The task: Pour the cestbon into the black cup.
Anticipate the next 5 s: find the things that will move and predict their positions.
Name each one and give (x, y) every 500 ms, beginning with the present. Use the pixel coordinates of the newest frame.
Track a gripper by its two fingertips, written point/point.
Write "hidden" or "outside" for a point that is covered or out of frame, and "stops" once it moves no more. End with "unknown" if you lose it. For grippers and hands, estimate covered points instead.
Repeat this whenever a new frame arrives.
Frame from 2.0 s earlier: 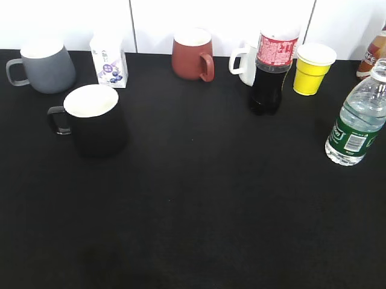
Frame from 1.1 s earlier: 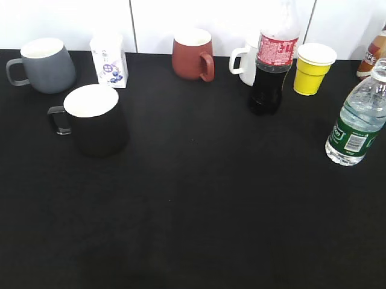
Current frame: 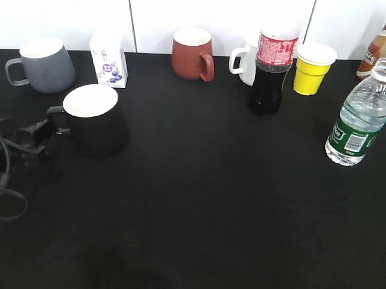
black mug with white interior: (93, 120) (95, 118) (96, 116) (105, 107) (141, 98) (142, 102) (142, 102) (140, 100) (140, 103) (143, 107) (199, 122)
clear water bottle with green label: (361, 116) (361, 116) (361, 116) (361, 116) (361, 116) (361, 116) (361, 116) (361, 116) (361, 116) (362, 114) (360, 84)
robot's left gripper: (11, 124)/(43, 125) (27, 118)/(55, 120) (44, 109)/(69, 110) (82, 79)/(85, 80) (118, 71)/(121, 72) (119, 75)/(122, 76) (119, 75)/(122, 76) (115, 73)/(118, 74) (116, 78)/(118, 78) (117, 81)/(119, 81) (131, 90)/(133, 92)
robot's right gripper: outside outside outside outside outside outside outside (358, 156)/outside (338, 141)/(371, 136) (328, 130)/(353, 128) (328, 131)/(350, 128)

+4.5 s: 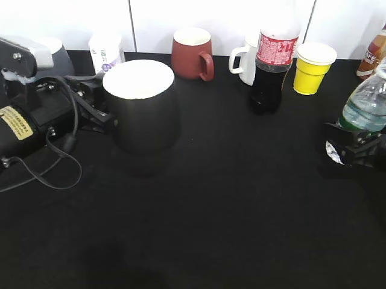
black mug with white interior: (141, 107) (197, 121) (254, 136) (300, 149) (302, 152) (305, 155) (301, 160) (300, 161) (284, 146) (255, 127) (207, 120)
clear water bottle with green label: (362, 115) (360, 85) (358, 55) (355, 33) (353, 39) (351, 46) (352, 42) (354, 37) (359, 35) (364, 33) (364, 34)
robot's left gripper: (117, 81)/(119, 81) (129, 89)/(131, 90) (222, 110)/(225, 113) (279, 105)/(282, 108) (284, 112)/(287, 114) (273, 107)/(276, 109) (269, 114)/(272, 116) (269, 115)/(272, 117) (269, 115)/(272, 118) (205, 81)/(208, 82) (94, 67)/(97, 68)
robot's right gripper: (328, 130)/(353, 128) (329, 131)/(351, 128) (318, 73)/(345, 53) (315, 49)/(339, 7) (318, 54)/(337, 12) (328, 43)/(346, 2) (337, 29)/outside (341, 24)/outside (346, 17)/outside (331, 46)/(359, 28) (334, 42)/(359, 36)

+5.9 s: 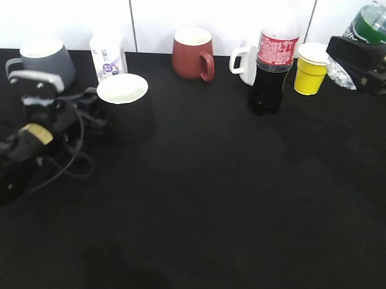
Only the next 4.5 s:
clear water bottle with green label: (366, 35) (357, 70) (351, 95) (348, 101) stops
robot's left gripper: (94, 98)/(101, 99) (65, 94)/(77, 97) (53, 49)/(66, 53) (55, 49)/(67, 54) (39, 69)/(53, 72) outside stops
robot's right gripper: (334, 42)/(359, 36) (342, 59)/(368, 56) (314, 120)/(340, 115) (323, 132)/(356, 130) (385, 144)/outside outside stops

